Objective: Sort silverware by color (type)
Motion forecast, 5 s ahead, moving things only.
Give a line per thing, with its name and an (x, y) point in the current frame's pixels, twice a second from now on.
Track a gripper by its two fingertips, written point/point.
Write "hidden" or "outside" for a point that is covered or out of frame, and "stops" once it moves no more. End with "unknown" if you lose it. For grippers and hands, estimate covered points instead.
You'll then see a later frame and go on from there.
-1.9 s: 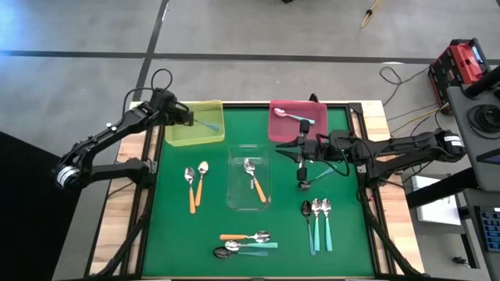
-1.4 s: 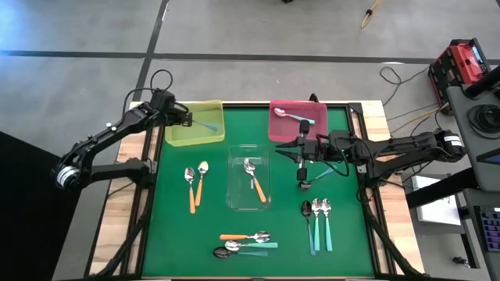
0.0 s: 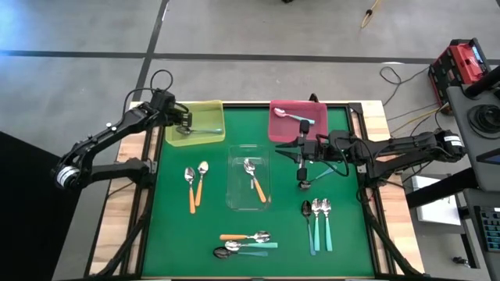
robot's left gripper: (179, 116)/(181, 116) (193, 108)/(194, 109) (215, 135)/(216, 137) (213, 152)/(213, 153) (212, 150)/(212, 152) (213, 152)/(214, 153) (213, 151)/(214, 152) (209, 133)/(210, 134) (213, 130)/(214, 132) stops
robot's right gripper: (274, 150)/(275, 148) (273, 150)/(273, 147) (270, 148)/(270, 146) (267, 143)/(268, 141) (257, 154)/(257, 153) (261, 170)/(261, 168) (290, 189)/(290, 187) (310, 191)/(310, 189) (319, 182)/(318, 180) (319, 181)/(319, 176) (315, 182)/(314, 175)

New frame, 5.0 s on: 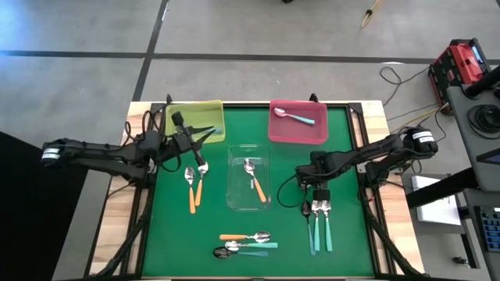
black spoon with teal handle: hidden hidden (321, 181) (320, 172) (289, 148) (257, 124) (230, 104) (212, 101) (199, 101) (200, 106) (200, 107)
robot's left gripper: (214, 127)/(215, 128) (214, 127)/(215, 128) (214, 127)/(215, 128) (214, 127)/(215, 128) (209, 125)/(210, 126) (201, 121)/(202, 123) (189, 116)/(190, 117) (174, 104)/(176, 105) (166, 97)/(167, 97) (165, 94)/(167, 95) (188, 102)/(194, 106)
robot's right gripper: (315, 182)/(314, 175) (314, 183)/(314, 178) (314, 182)/(314, 181) (312, 170)/(312, 170) (287, 148)/(287, 148) (252, 120)/(252, 120) (229, 103)/(229, 103) (208, 97)/(208, 97) (197, 98)/(197, 98) (200, 105)/(200, 105) (201, 103)/(201, 102)

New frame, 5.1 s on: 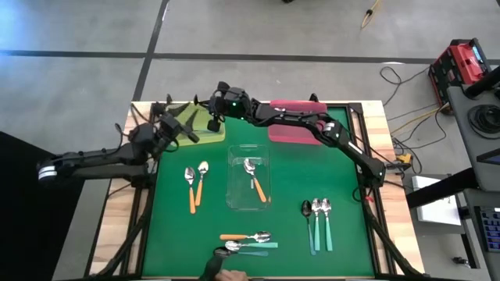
black spoon with teal handle: (200, 107) (199, 107) (199, 107) (198, 107) (197, 107) (192, 108) (191, 111) (194, 112) (195, 114) stops
robot's left gripper: (191, 103)/(198, 109) (189, 96)/(198, 102) (194, 96)/(200, 100) (194, 96)/(194, 96) (190, 95)/(190, 95) (181, 98)/(181, 98) (179, 100)/(179, 100) (181, 99)/(181, 99) (184, 101)/(184, 101) stops
robot's right gripper: (201, 102)/(201, 102) (200, 103)/(200, 103) (200, 103)/(200, 102) (200, 103)/(200, 103) (202, 103)/(202, 102) (203, 103)/(204, 102) (210, 99)/(211, 97) (226, 93)/(227, 91) (236, 107)/(236, 105) (255, 121)/(255, 119) (260, 125)/(260, 123)

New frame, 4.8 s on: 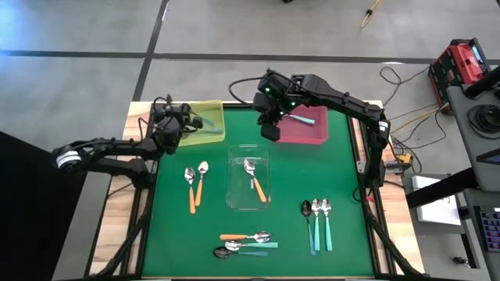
black spoon with teal handle: (198, 117) (198, 117) (199, 118) (200, 121) (199, 123) (199, 126) stops
robot's left gripper: (185, 104)/(186, 104) (185, 105)/(185, 105) (184, 107)/(184, 107) (183, 111)/(184, 111) (181, 114)/(183, 114) (180, 117)/(182, 118) (179, 119)/(181, 119) stops

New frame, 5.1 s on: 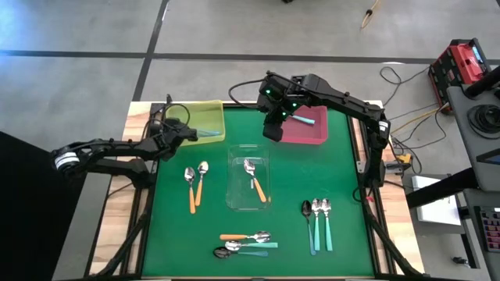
robot's left gripper: (176, 122)/(180, 122) (175, 123)/(179, 124) (187, 121)/(191, 122) (197, 114)/(199, 117) (193, 123)/(193, 123) (192, 128)/(192, 128) (192, 129)/(192, 129) (191, 128)/(191, 128) (189, 129)/(189, 129) (191, 129)/(191, 129) (191, 124)/(191, 124)
robot's right gripper: (265, 125)/(265, 123) (265, 125)/(265, 123) (265, 124)/(266, 123) (276, 121)/(277, 119) (285, 122)/(285, 120) (286, 125)/(286, 123) stops

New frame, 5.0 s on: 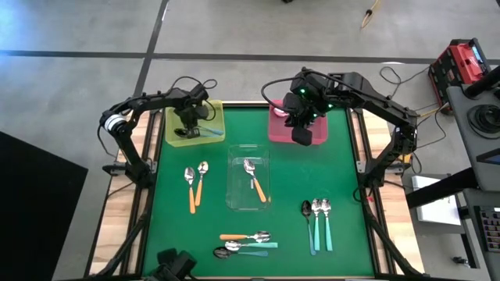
robot's left gripper: (191, 124)/(191, 124) (198, 124)/(198, 124) (201, 123)/(201, 123) (204, 123)/(204, 123) (203, 117)/(203, 117) (201, 118)/(201, 118) (193, 125)/(193, 125) (197, 126)/(197, 126) (203, 117)/(203, 117) (219, 123)/(219, 123) (226, 142)/(226, 142)
robot's right gripper: (285, 126)/(285, 124) (285, 126)/(285, 124) (285, 126)/(285, 124) (286, 124)/(286, 122) (286, 124)/(286, 122) (286, 123)/(286, 122) (286, 124)/(286, 122) (284, 123)/(284, 121) (279, 124)/(279, 122) (275, 153)/(276, 152) (283, 178)/(283, 176)

